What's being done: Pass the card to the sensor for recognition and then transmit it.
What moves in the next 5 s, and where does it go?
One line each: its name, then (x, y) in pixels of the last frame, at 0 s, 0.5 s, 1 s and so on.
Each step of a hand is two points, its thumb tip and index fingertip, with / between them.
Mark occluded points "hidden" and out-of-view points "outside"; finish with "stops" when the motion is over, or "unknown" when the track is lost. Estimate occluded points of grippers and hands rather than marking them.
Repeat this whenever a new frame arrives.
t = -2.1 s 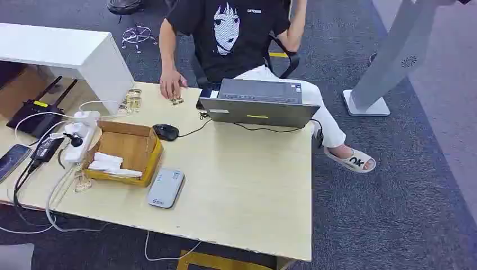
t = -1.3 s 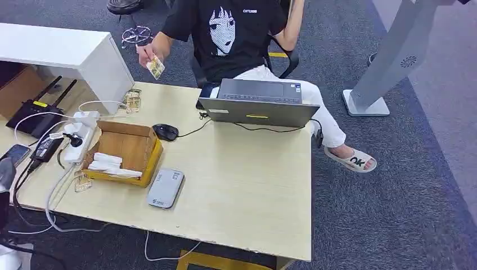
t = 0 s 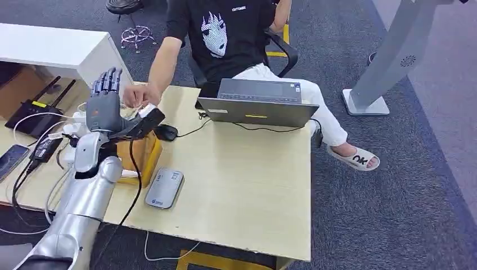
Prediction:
gold card: (140, 104) (142, 104) (144, 105) (151, 111) (166, 122) (176, 137) (178, 153) (180, 170) (174, 166) (163, 148) (145, 122)
gray card reader: (165, 188) (165, 188) (165, 188) (165, 188) (165, 188) (165, 188) (165, 188) (165, 188) (161, 188) (155, 189) (153, 188)
gray robot hand: (141, 114)/(120, 69) (140, 109)/(130, 86) (140, 106)/(137, 99) (146, 110)/(144, 103) (162, 120)/(163, 113) (173, 135)/(177, 128) (176, 151)/(179, 144) (179, 167)/(182, 161) (172, 163)/(176, 157) (160, 146)/(163, 139) (141, 120)/(142, 113)
human hand on the left: (139, 102)/(133, 107) (146, 106)/(137, 102) (150, 107)/(138, 97) (140, 104)/(129, 103) (135, 107)/(125, 113) (144, 95)/(138, 107) (143, 98)/(138, 109) (142, 101)/(137, 112) (142, 99)/(137, 110) (143, 93)/(136, 103) (137, 99)/(127, 100)
human hand on the right: outside outside outside outside outside (293, 1)/(301, 10) (288, 30)/(295, 36) (282, 59)/(288, 63) (280, 71)/(285, 73) stops

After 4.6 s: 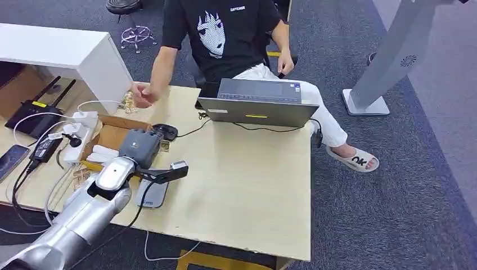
gold card: (161, 145) (142, 116) (133, 94) (139, 82) (154, 89) (185, 149) (170, 126) (149, 115) (145, 120) stops
gray card reader: (154, 189) (153, 188) (153, 188) (153, 188) (153, 188) (159, 189) (165, 191) stops
gray robot hand: (158, 142)/(161, 136) (137, 114)/(137, 107) (128, 94)/(126, 88) (129, 101)/(121, 75) (134, 118)/(120, 73) (142, 152)/(134, 109) (138, 178)/(135, 133) (122, 200)/(125, 154) (104, 201)/(109, 155) (91, 197)/(93, 151) (82, 194)/(83, 150)
human hand on the left: (143, 92)/(136, 102) (136, 101)/(125, 100) (138, 97)/(123, 87) (142, 88)/(131, 88) (152, 94)/(144, 108) (180, 153)/(171, 172) (161, 132)/(145, 144) (141, 120)/(124, 123) (139, 123)/(125, 125) stops

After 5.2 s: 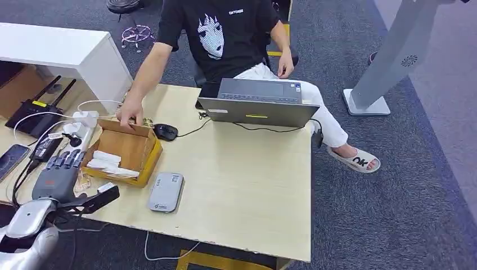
gray robot hand: (84, 195)/(84, 152) (94, 187)/(93, 145) (111, 180)/(111, 138) (117, 179)/(119, 137) (117, 177)/(119, 143) (115, 172)/(117, 153) (114, 169)/(117, 162) (115, 170)/(118, 163) (112, 168)/(116, 157) (104, 171)/(109, 137) (97, 169)/(98, 128)

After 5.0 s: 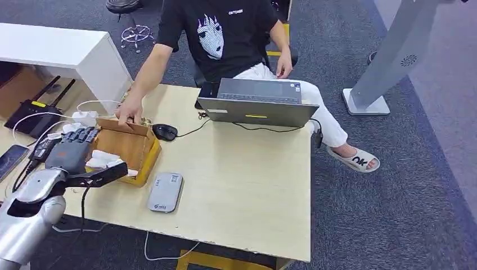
yellow cardboard box: (121, 151) (121, 151) (121, 150) (121, 150) (121, 150) (123, 145) (125, 142) (124, 143) (124, 145) (123, 147) (122, 150)
gray robot hand: (97, 169)/(98, 128) (92, 157)/(95, 112) (116, 155)/(121, 112) (127, 160)/(135, 117) (113, 157)/(120, 115) (88, 161)/(100, 117) (72, 168)/(89, 122) (83, 176)/(101, 131) (114, 183)/(126, 144) (123, 178)/(132, 150) (130, 173)/(135, 160)
human hand on the left: (137, 123)/(123, 125) (136, 122)/(122, 125) (137, 120)/(122, 122) (137, 120)/(122, 121) (138, 121)/(123, 121) (139, 116)/(128, 119) (140, 113)/(131, 117) (139, 114)/(129, 119) (139, 116)/(127, 121) stops

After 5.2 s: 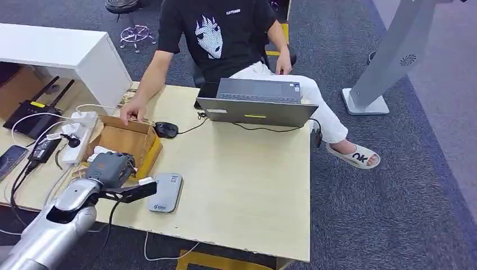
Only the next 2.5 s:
gold card: (147, 123) (147, 123) (160, 111) (166, 105) stops
gray robot hand: (131, 170)/(135, 166) (132, 169)/(135, 164) (113, 133)/(116, 125) (103, 105)/(105, 97) (106, 103)/(103, 76) (109, 105)/(104, 64)
human hand on the left: (140, 120)/(125, 124) (141, 122)/(124, 125) (154, 115)/(145, 121) (109, 108)/(101, 128) (101, 94)/(96, 111) (102, 85)/(100, 97)

